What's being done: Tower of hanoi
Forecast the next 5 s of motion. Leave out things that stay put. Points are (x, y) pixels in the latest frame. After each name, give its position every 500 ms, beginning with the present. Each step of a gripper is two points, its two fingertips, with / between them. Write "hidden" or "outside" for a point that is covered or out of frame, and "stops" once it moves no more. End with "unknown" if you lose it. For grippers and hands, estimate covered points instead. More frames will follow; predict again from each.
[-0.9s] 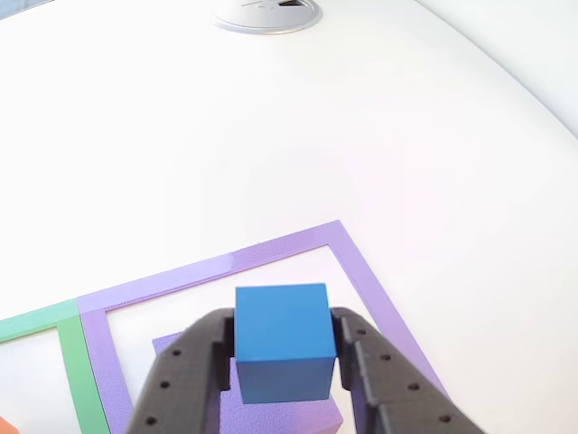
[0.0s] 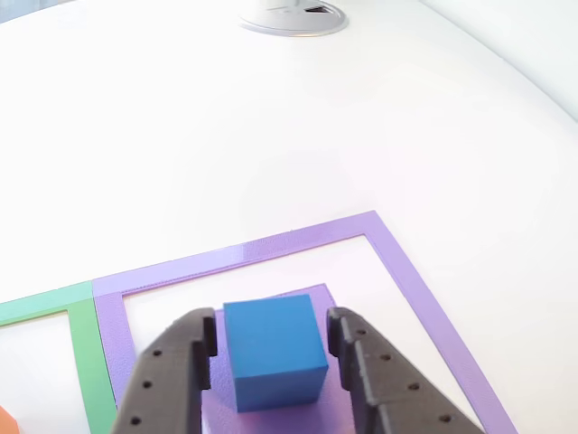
small blue cube: (275, 352) (305, 283) (336, 214) (378, 167) (467, 206) (537, 254) (576, 285) hidden hidden hidden hidden
green cube: hidden hidden hidden (52, 223) (149, 178) (240, 161) (258, 150) (180, 262) (164, 304) (184, 322) (212, 334)
black robot gripper: (211, 312)/(331, 311) (238, 314)/(331, 311) (264, 315)/(331, 312) (285, 316)/(331, 312) (285, 316)/(331, 311) (285, 316)/(331, 311) (164, 313)/(331, 311) (13, 341)/(331, 311) (2, 354)/(331, 311) (29, 347)/(331, 311) (64, 333)/(331, 311)

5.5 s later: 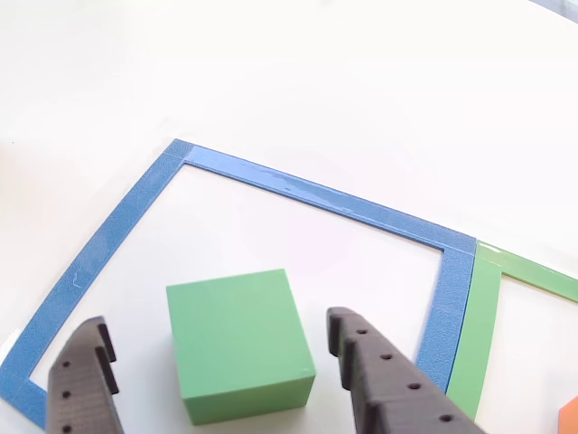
small blue cube: hidden hidden hidden hidden (522, 289) (468, 234) (442, 212) (452, 226) (501, 278) (550, 330) (565, 334)
green cube: (241, 346) (253, 346) (265, 345) stops
black robot gripper: (100, 320)/(331, 311) (144, 316)/(331, 311) (187, 313)/(331, 311) (196, 312)/(331, 311) stops

